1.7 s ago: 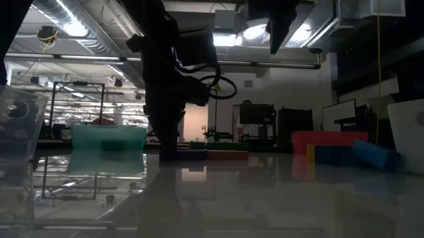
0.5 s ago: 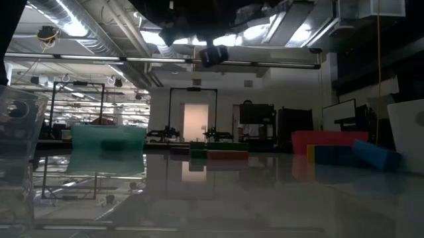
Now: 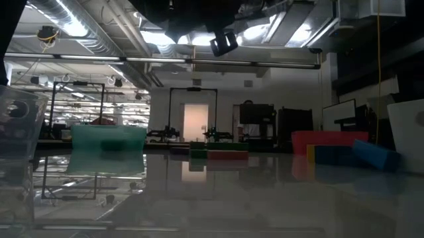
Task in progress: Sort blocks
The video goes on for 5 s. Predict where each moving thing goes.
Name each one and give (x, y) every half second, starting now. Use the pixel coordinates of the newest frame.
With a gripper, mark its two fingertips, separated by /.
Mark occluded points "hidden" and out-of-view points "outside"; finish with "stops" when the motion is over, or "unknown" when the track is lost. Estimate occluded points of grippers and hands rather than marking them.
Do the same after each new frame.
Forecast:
robot's left gripper: outside outside (255, 6)/outside (254, 30)/(249, 9) (250, 44)/(245, 24) (250, 44)/(245, 24) (249, 44)/(245, 25) (246, 48)/(241, 30) (245, 51)/(239, 33) stops
robot's right gripper: outside outside outside outside/(419, 18) outside outside (322, 79)/(331, 86) (349, 116)/(359, 117) (370, 133)/(380, 134) (359, 140)/(370, 140) (355, 141)/(366, 141)

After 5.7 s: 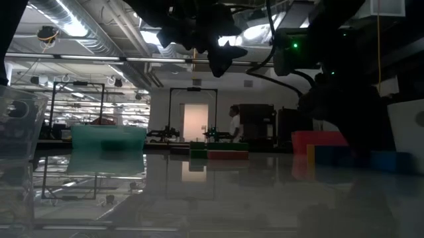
long blue block: (383, 162) (389, 162) (394, 163) (393, 163) (357, 163) (317, 163) (301, 163) (301, 163) (301, 163) (302, 163) (294, 125)
robot's left gripper: (245, 50)/(239, 32) (245, 50)/(239, 32) (245, 50)/(239, 32) (245, 49)/(238, 33) (245, 49)/(238, 33) (245, 49)/(238, 33) (237, 59)/(231, 41) (232, 63)/(227, 46) (232, 63)/(227, 45) (231, 64)/(225, 47) (217, 79)/(213, 66)
robot's right gripper: (367, 155)/(377, 155) (364, 155)/(370, 155) (364, 154)/(376, 155) (369, 154)/(384, 155) (369, 154)/(373, 154) (352, 137)/(354, 137) (296, 114)/(306, 126) (290, 140)/(302, 154) (288, 154)/(296, 162) (297, 179)/(302, 180) (274, 132)/(277, 133)

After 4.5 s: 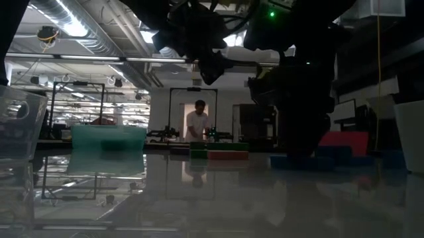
purple block: (183, 151) (183, 151) (183, 151) (183, 151) (183, 151) (183, 151) (183, 151) (183, 151) (182, 140) (189, 87) (188, 63)
long blue block: (302, 163) (294, 125) (286, 88) (305, 77) (324, 118) hidden hidden hidden hidden hidden hidden
robot's left gripper: (231, 64)/(225, 47) (217, 79)/(213, 66) (174, 80)/(170, 71) (172, 76)/(168, 67) (184, 86)/(180, 78) (185, 116)/(180, 112) (184, 144)/(178, 143) (185, 154)/(179, 154) (177, 150)/(175, 149) (182, 97)/(180, 90) (186, 59)/(184, 49)
robot's right gripper: (297, 179)/(302, 180) (274, 132)/(277, 133) (276, 82)/(277, 83) (303, 68)/(304, 68) (315, 109)/(317, 108) (323, 117)/(326, 115) (324, 117)/(327, 115) (317, 112)/(320, 114) (291, 95)/(289, 100) (227, 54)/(227, 57) (212, 28)/(213, 33)

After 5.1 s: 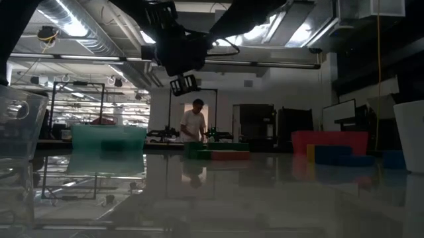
purple block: (187, 61) (191, 56) (195, 51) (211, 46) hidden hidden hidden hidden hidden hidden hidden
flat green block: (205, 155) (205, 155) (205, 155) (205, 155) (205, 155) (205, 155) (203, 155) (200, 154) (189, 146) (166, 124) (142, 103)
thick green block: (195, 150) (195, 150) (195, 150) (195, 150) (195, 150) (195, 150) (197, 150) (202, 150) (204, 150) stops
robot's left gripper: (186, 55)/(183, 44) (201, 39)/(197, 28) (205, 35)/(200, 24) (209, 48)/(203, 30) (218, 79)/(208, 63) (208, 120)/(205, 117) (192, 138)/(192, 136) (194, 147)/(195, 145) (189, 152)/(189, 152) (181, 123)/(180, 123) (147, 95)/(149, 95)
robot's right gripper: (211, 27)/(212, 31) (208, 20)/(209, 26) (208, 21)/(209, 25) (226, 25)/(226, 28) (364, 19)/(361, 30) outside outside outside (378, 45)/(377, 50) (350, 57)/(352, 60) (335, 68)/(339, 71)

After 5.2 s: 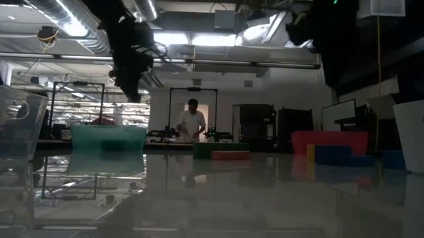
yellow block: (316, 154) (316, 154) (316, 154) (316, 154) (316, 154) (318, 155) (318, 154) (301, 90) (288, 42) hidden hidden
flat green block: (132, 95) (113, 129) (105, 143) stops
robot's left gripper: (133, 99)/(135, 100) (125, 102)/(129, 103) (125, 102)/(129, 103) (125, 102)/(129, 103) (125, 102)/(129, 103) (125, 102)/(130, 103) (132, 102)/(137, 100) (161, 93)/(164, 87) (178, 81)/(178, 73) (192, 64)/(191, 53) (201, 92)/(204, 85)
robot's right gripper: (331, 80)/(334, 81) (324, 107)/(326, 106) (326, 122)/(333, 121) (306, 122)/(318, 124) (303, 126)/(313, 127) (315, 148)/(326, 148) (326, 157)/(333, 157) (288, 108)/(294, 118) outside/(372, 9) outside outside

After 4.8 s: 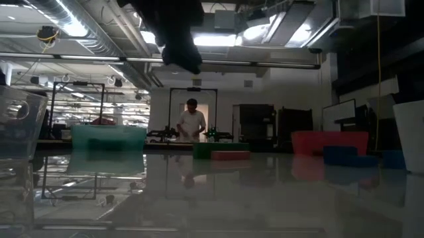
thick blue block: (340, 155) (340, 155) (340, 155) (340, 155) (340, 155) (340, 155) (340, 155) (340, 155) (340, 155) (332, 144) (324, 132)
thick green block: (207, 150) (207, 150) (204, 142) (197, 123) (184, 109) (144, 121) (105, 132) (105, 136) (103, 138) stops
robot's left gripper: (198, 72)/(199, 63) (207, 129)/(212, 126) (200, 153)/(203, 155) (208, 136)/(209, 135) (171, 101)/(170, 101) (130, 90)/(131, 90) (104, 108)/(106, 108) (98, 116)/(101, 117) (106, 118)/(109, 120) (135, 104)/(138, 103) (178, 88)/(182, 85)
robot's right gripper: outside outside outside outside outside (351, 93)/(362, 91) (347, 106)/(330, 109) (346, 105)/(323, 112) (360, 142)/(335, 144) (344, 151)/(333, 151) (326, 119)/(318, 121)

